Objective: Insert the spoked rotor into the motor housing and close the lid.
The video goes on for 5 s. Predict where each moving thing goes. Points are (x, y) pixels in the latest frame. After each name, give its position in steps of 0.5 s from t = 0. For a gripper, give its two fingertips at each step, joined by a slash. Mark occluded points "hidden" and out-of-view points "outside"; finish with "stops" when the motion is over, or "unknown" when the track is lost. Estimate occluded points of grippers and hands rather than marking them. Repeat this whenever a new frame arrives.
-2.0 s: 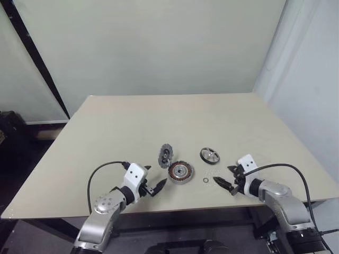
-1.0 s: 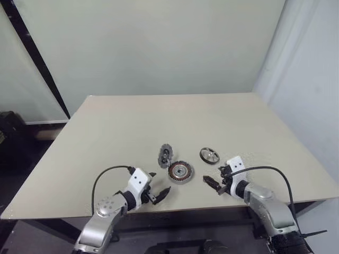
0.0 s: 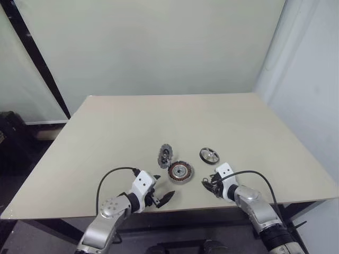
small metal ring: (206, 180) (196, 172) (186, 165) (181, 169) (180, 170) stops
left gripper: (161, 176)/(175, 190) (159, 174)/(173, 189) (157, 172)/(171, 187) (154, 172)/(169, 187) stops
right gripper: (201, 182)/(210, 176) (193, 174)/(199, 169) (185, 167)/(189, 163) (179, 170)/(184, 166) (178, 171)/(183, 168) stops

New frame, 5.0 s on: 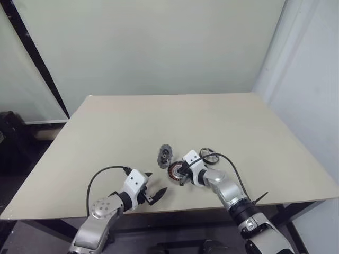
spoked rotor: (210, 156) (210, 156) (209, 156) (206, 156) (203, 154) (197, 154) (178, 162) (176, 167) (175, 170) stops
grey motor lid: (166, 156) (166, 156) (164, 157) (161, 157) stops
right gripper: (176, 172)/(182, 167) (185, 151)/(196, 148) (214, 147)/(218, 146) (209, 149)/(213, 152) (207, 153)/(209, 155) (203, 155)/(205, 158) (185, 163)/(187, 166) (181, 166)/(183, 169) (182, 169)/(184, 171) (183, 157)/(184, 159) (174, 158)/(176, 157)

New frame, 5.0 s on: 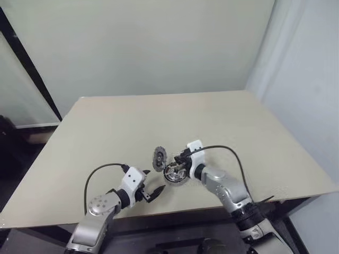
spoked rotor: (175, 173) (175, 173) (176, 172) (178, 171) (178, 171) (178, 171) (177, 175) (171, 178) (170, 178) (168, 178) (167, 177)
round motor housing: (176, 174) (176, 174) (176, 174) (179, 173) (179, 173) (179, 173) (177, 177) (171, 179) (170, 179) (168, 179) (167, 179)
grey motor lid: (159, 159) (159, 159) (159, 159) (163, 158) (163, 158) (167, 160) (173, 158) (173, 158) (173, 156) (171, 156) (169, 156)
left gripper: (151, 171)/(166, 185) (149, 171)/(164, 186) (149, 171)/(164, 186) (148, 175)/(163, 189) (149, 175)/(163, 189) (149, 175)/(164, 188) (140, 183)/(156, 195) stops
right gripper: (174, 158)/(176, 157) (177, 170)/(180, 169) (179, 178)/(183, 172) (178, 180)/(184, 166) (179, 182)/(182, 164) (180, 183)/(179, 163) (175, 187)/(180, 167) (164, 187)/(179, 170) (163, 186)/(179, 170) (160, 186)/(176, 171) (159, 185)/(175, 172)

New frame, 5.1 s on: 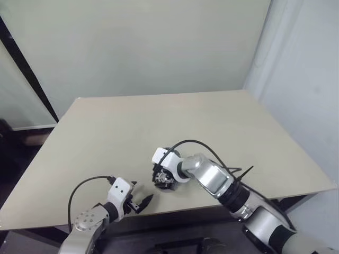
grey motor lid: (168, 156) (168, 156) (167, 156) (173, 158) (181, 164) (181, 168) (181, 168) (182, 168) (182, 168) (174, 173) (164, 180)
left gripper: (137, 182)/(154, 194) (134, 184)/(150, 196) (131, 185)/(147, 198) (131, 185)/(146, 197) (131, 182)/(147, 195) stops
right gripper: (158, 185)/(175, 173) (163, 188)/(172, 172) (167, 189)/(168, 170) (167, 190)/(168, 170) (166, 191)/(170, 172) (160, 191)/(172, 174) (158, 194)/(172, 175) (167, 171)/(179, 158) (180, 165)/(186, 158) (175, 177)/(181, 168) (164, 183)/(172, 169)

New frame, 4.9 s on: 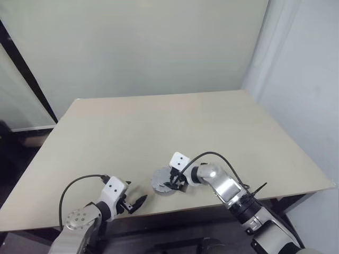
left gripper: (131, 182)/(147, 195) (132, 180)/(148, 192) (132, 180)/(148, 192) (126, 184)/(142, 196) (127, 185)/(143, 197) (127, 184)/(143, 196) (128, 185)/(144, 197) (129, 186)/(145, 198) (131, 182)/(148, 193) (150, 177)/(153, 178) (158, 178)/(160, 180)

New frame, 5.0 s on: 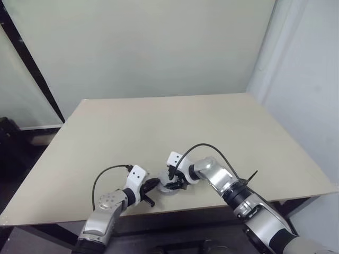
round motor housing: (169, 183) (169, 183) (170, 183) (170, 183) (170, 183) (168, 183) (165, 183) (165, 183) (163, 183) (159, 167) (156, 167)
grey motor lid: (169, 181) (169, 181) (170, 180) (170, 180) (170, 181) (168, 181) (164, 180) (164, 179) (162, 179) (158, 164) (155, 164)
left gripper: (158, 178)/(160, 180) (158, 178)/(160, 179) (158, 177)/(161, 179) (158, 177)/(161, 178) (158, 177)/(161, 178) (158, 176)/(160, 178) (154, 176)/(156, 178) (145, 177)/(156, 183) (137, 182)/(151, 182) (148, 174)/(148, 178) (150, 161)/(150, 169)
right gripper: (164, 186)/(169, 171) (169, 178)/(174, 169) (176, 167)/(180, 166) (178, 167)/(188, 175) (172, 170)/(182, 182) (171, 175)/(179, 185) (171, 176)/(175, 183) (170, 175)/(174, 182) (169, 175)/(172, 182) (168, 162)/(171, 168) (164, 161)/(167, 168)

